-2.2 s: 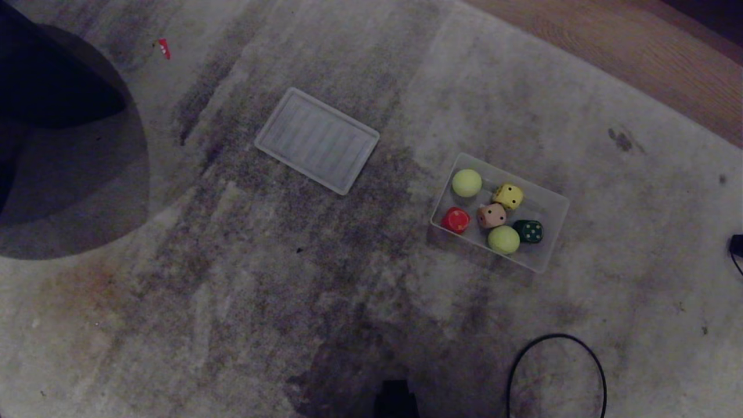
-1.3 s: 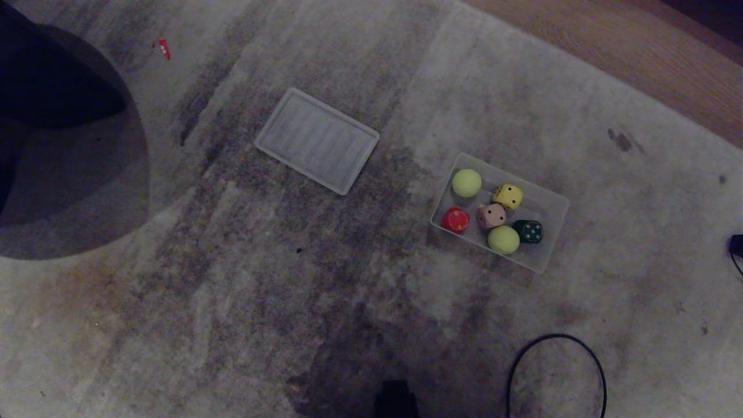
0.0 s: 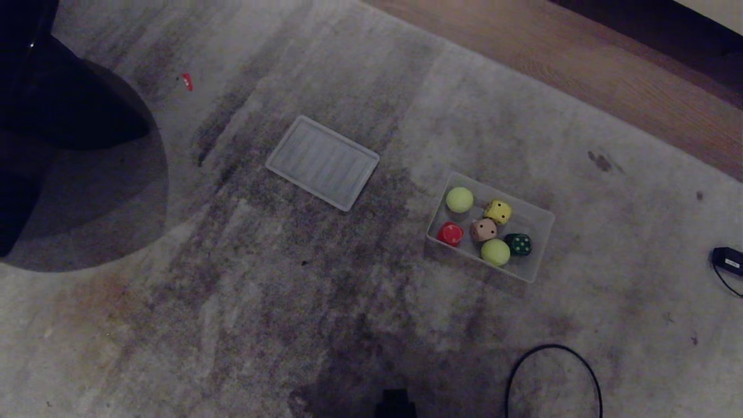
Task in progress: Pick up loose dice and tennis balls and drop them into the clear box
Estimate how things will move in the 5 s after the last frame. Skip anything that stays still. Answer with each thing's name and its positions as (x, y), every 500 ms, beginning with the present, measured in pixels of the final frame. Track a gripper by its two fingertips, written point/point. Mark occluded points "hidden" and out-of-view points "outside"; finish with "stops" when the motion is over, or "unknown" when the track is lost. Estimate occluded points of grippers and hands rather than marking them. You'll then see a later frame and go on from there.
clear plastic lid: (323, 163) (328, 184) (332, 203) (334, 224) (336, 243) (338, 261) (340, 279) (341, 296) (342, 302) (345, 307) (359, 307)

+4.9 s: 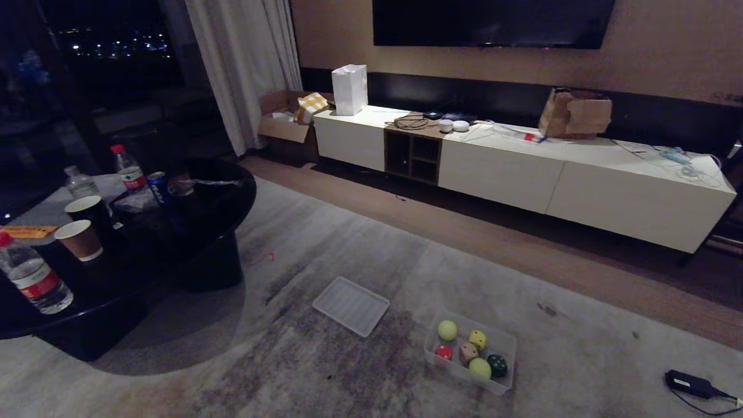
clear plastic lid: (351, 307) (416, 311) (481, 316) (555, 352) (618, 384) (616, 383) (616, 383) (587, 363) (519, 329) (508, 335) (508, 348)

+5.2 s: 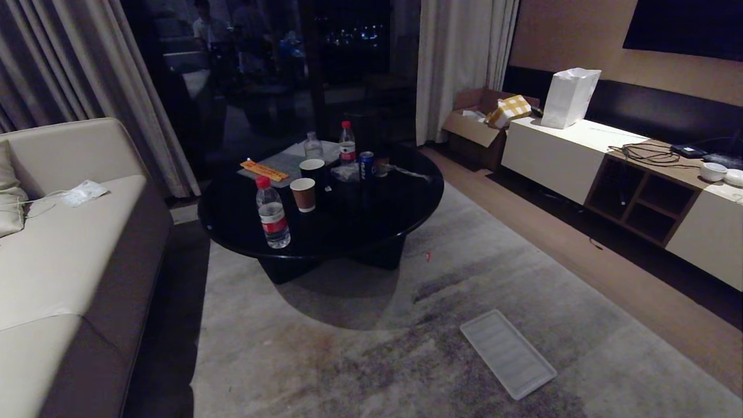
clear plastic lid: (507, 353) (517, 375) (517, 367) (519, 350) (521, 334) (523, 317) (527, 302) (533, 287) (540, 272) (549, 257) (561, 243)

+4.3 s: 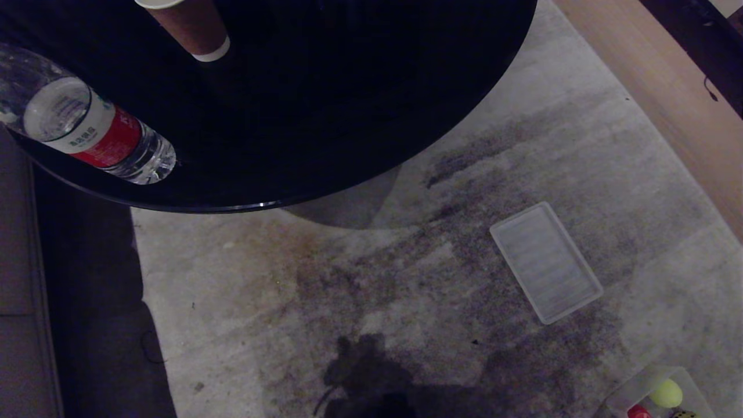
clear plastic lid: (546, 261) (557, 247) (564, 240) (569, 235) stops
robot's right gripper: outside outside outside outside (731, 310)/(733, 310) (644, 278)/(644, 279) (629, 290)/(631, 292) (606, 292)/(632, 316) (594, 275)/(618, 310) (587, 276)/(611, 314) (596, 294)/(601, 301)

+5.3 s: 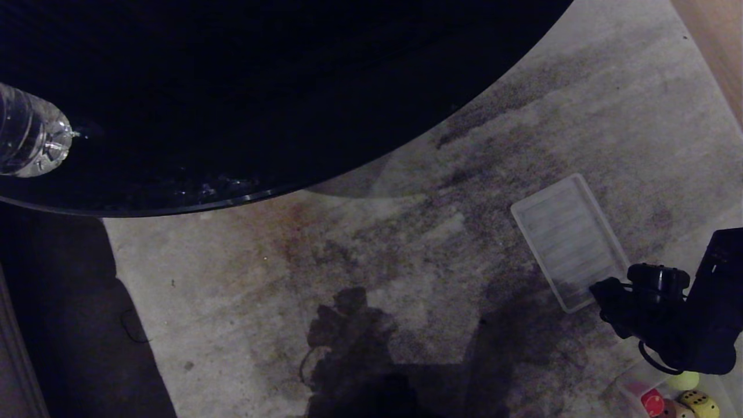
clear plastic lid: (574, 243) (595, 218) (623, 222) (630, 320) (635, 417) (651, 417) (657, 417) stops
robot's right gripper: (600, 297)/(601, 298) (635, 274)/(636, 275) (698, 270)/(700, 271) (723, 389)/(725, 389) outside outside stops

